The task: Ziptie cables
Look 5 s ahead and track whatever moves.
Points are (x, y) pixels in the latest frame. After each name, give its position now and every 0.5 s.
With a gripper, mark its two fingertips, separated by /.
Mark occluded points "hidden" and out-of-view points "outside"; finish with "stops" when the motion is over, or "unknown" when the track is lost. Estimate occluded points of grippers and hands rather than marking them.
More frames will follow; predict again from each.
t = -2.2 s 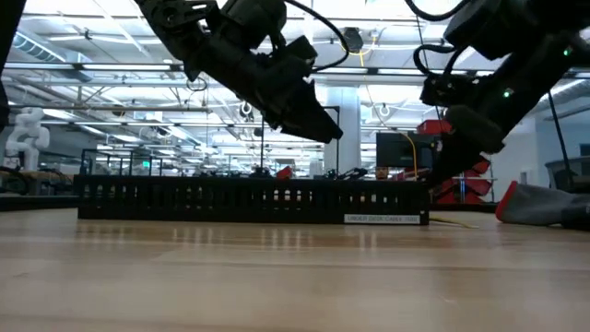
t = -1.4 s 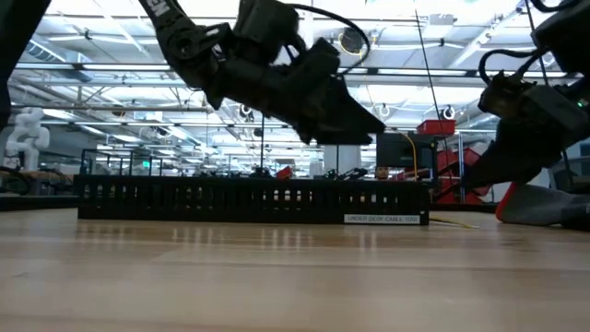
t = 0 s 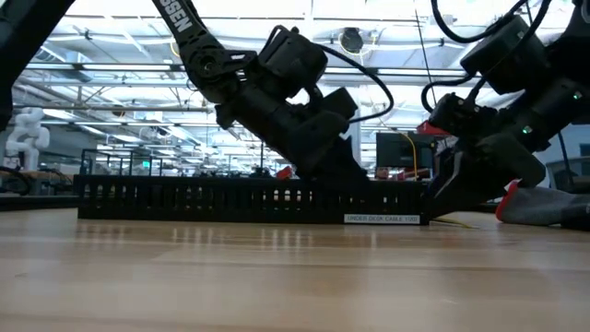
robot's left gripper: (367, 194)/(377, 192) (352, 211)/(358, 212) (343, 222)/(347, 224) (344, 202)/(348, 203) (360, 163)/(365, 161) (358, 170)/(366, 169) (357, 177)/(367, 176) (369, 185)/(382, 184) stops
robot's right gripper: (423, 214)/(414, 210) (424, 218)/(413, 210) (411, 202)/(400, 195) (407, 199)/(400, 196) (408, 200)/(401, 197) (408, 201)/(401, 198) (409, 202)/(402, 199) (411, 203)/(403, 200) (411, 199)/(404, 195) (438, 188)/(428, 184) (432, 208)/(432, 208)

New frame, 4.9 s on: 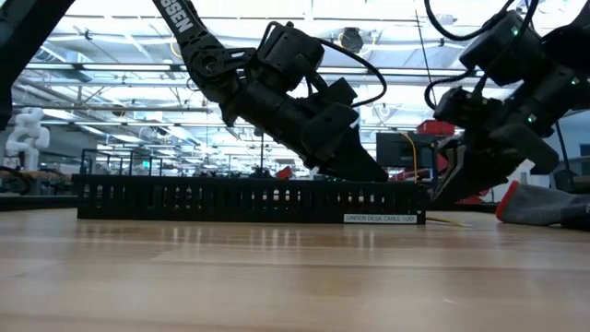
black slotted cable tray: (252, 199) (250, 200) (249, 200) (258, 201) (268, 201) (264, 201) (260, 200) (257, 200) (257, 200) (256, 200) (242, 200)
yellow cable bundle: (292, 210) (292, 211) (291, 211) (299, 212) (307, 212) (303, 212) (300, 211) (298, 211) (298, 211) (296, 211) (284, 211)
robot's left gripper: (368, 185)/(381, 185) (367, 187)/(379, 188) (363, 201)/(370, 201) (365, 201)/(372, 202) (365, 201)/(372, 201) (365, 201)/(372, 201) (365, 197)/(375, 196) stops
robot's right gripper: (431, 201)/(430, 201) (428, 214)/(425, 212) (424, 206)/(405, 201) (422, 215)/(404, 216) (426, 218)/(409, 221) (434, 213)/(414, 221) (421, 194)/(420, 199) (442, 197)/(441, 190) (419, 213)/(416, 205) (415, 215)/(407, 210) (410, 213)/(405, 210)

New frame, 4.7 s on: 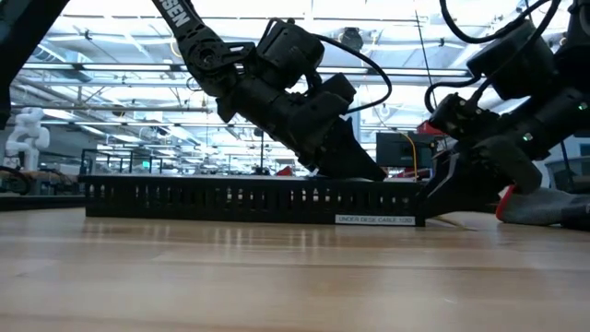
black slotted cable tray: (254, 200) (233, 200) (226, 200) (218, 200) stops
yellow cable bundle: (295, 211) (277, 211) (270, 211) (263, 211) (260, 212) (261, 212) stops
robot's left gripper: (367, 197)/(375, 195) (371, 190)/(379, 186) (375, 184)/(383, 180) (369, 189)/(377, 186) (364, 202)/(359, 195) (364, 203)/(359, 196) (363, 204)/(358, 196) (363, 204)/(358, 196) (365, 202)/(362, 194) (372, 191)/(371, 183) (380, 179)/(381, 172)
robot's right gripper: (413, 215)/(406, 211) (410, 213)/(405, 210) (409, 211)/(403, 209) (413, 217)/(405, 212) (424, 199)/(407, 191) (418, 201)/(398, 198) (409, 199)/(391, 198) (406, 193)/(389, 195) (403, 193)/(390, 197) stops

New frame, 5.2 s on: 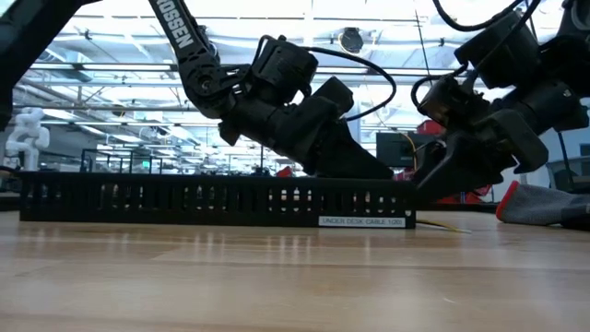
robot's left gripper: (381, 191)/(383, 185) (386, 194)/(388, 188) (386, 195)/(388, 189) (387, 192)/(390, 185) (377, 171)/(380, 168) (359, 100)/(368, 94) (295, 31)/(293, 21) (239, 78)/(235, 72) (187, 79)/(175, 66) (175, 89)/(162, 79) (160, 70)/(148, 53)
robot's right gripper: (406, 198)/(393, 198) (414, 206)/(397, 206) (407, 226)/(395, 224) (405, 228)/(395, 226) (410, 230)/(393, 226) (423, 193)/(400, 197) (452, 14)/(423, 43) (454, 28)/(452, 45) (451, 81)/(443, 97) (441, 93)/(430, 106) (436, 60)/(426, 74)

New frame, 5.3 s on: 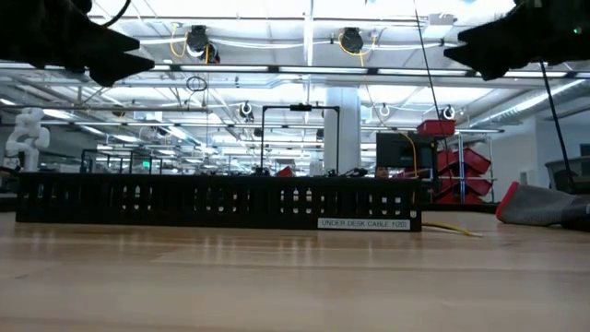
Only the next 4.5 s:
robot's left gripper: (155, 62)/(140, 43) (156, 67)/(140, 50) (163, 87)/(152, 72) stops
robot's right gripper: (455, 39)/(441, 55) (463, 45)/(449, 61) (452, 110)/(442, 123) (443, 87)/(431, 106) (443, 73)/(430, 94) stops

